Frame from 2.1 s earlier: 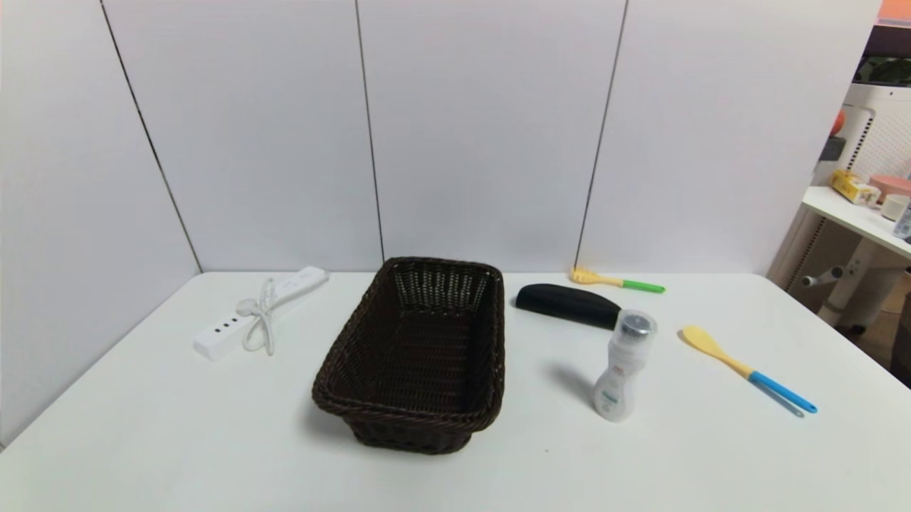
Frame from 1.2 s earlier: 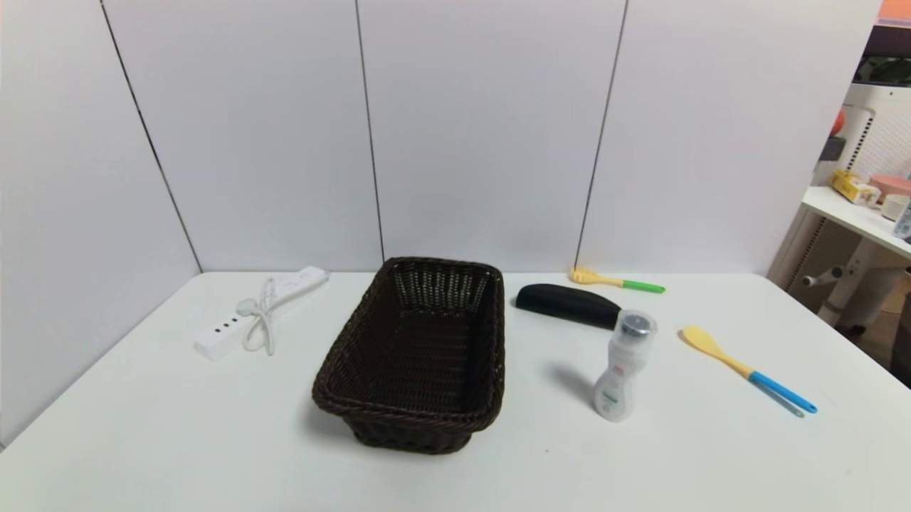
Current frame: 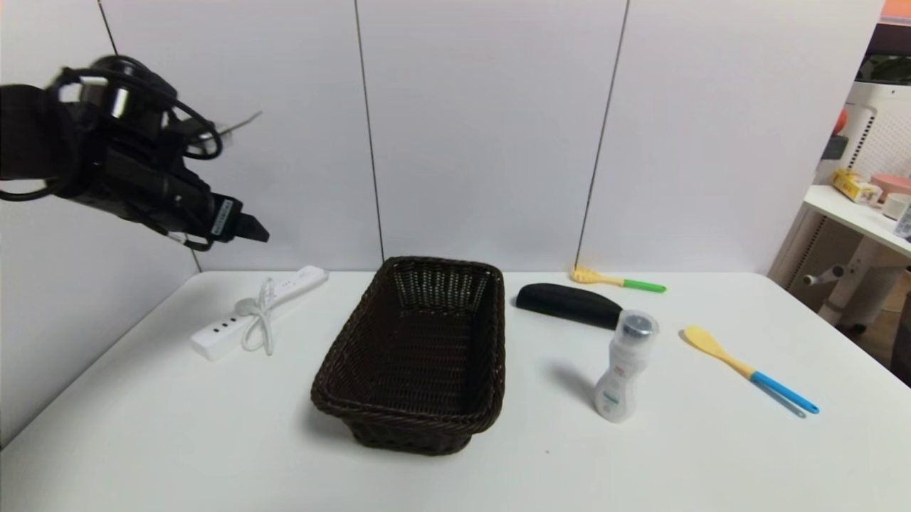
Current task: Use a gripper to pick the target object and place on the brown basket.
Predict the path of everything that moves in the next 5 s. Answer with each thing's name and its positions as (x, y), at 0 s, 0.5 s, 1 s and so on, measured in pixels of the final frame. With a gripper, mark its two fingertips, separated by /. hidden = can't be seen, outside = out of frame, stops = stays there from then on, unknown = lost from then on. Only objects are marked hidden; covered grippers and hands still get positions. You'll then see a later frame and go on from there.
white power strip: (260, 311) (260, 311) (260, 311) (260, 298) (260, 277) (260, 255) (299, 226) (367, 225) (369, 253) (378, 267) (386, 280)
robot's left gripper: (202, 217)/(263, 232) (239, 272)/(282, 291) (251, 295)/(291, 311) (261, 302)/(282, 311) (257, 287)/(277, 295) (259, 243)/(281, 249) (290, 201)/(314, 206) (361, 203)/(388, 207) (367, 229)/(395, 236) (369, 245)/(397, 251) (382, 255)/(410, 259)

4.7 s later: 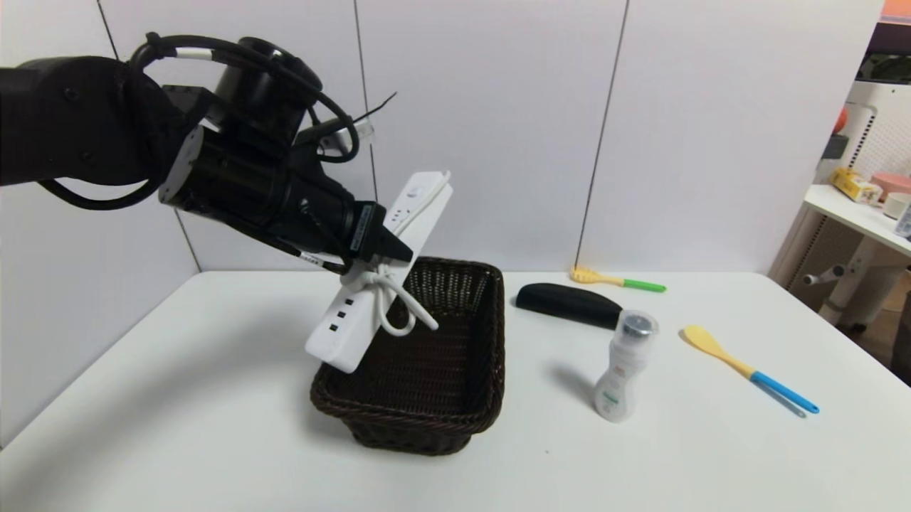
white power strip: (383, 272) (389, 287) (399, 314) (421, 360) stops
robot's left gripper: (378, 247)/(406, 250) (385, 262)/(412, 265) (393, 285)/(420, 289) (396, 295)/(432, 302) (381, 265)/(430, 273) (290, 214)/(348, 223) (180, 220)/(245, 235) (145, 243)/(218, 257) (162, 250)/(235, 261) (100, 293)/(179, 312) (11, 420)/(108, 465)

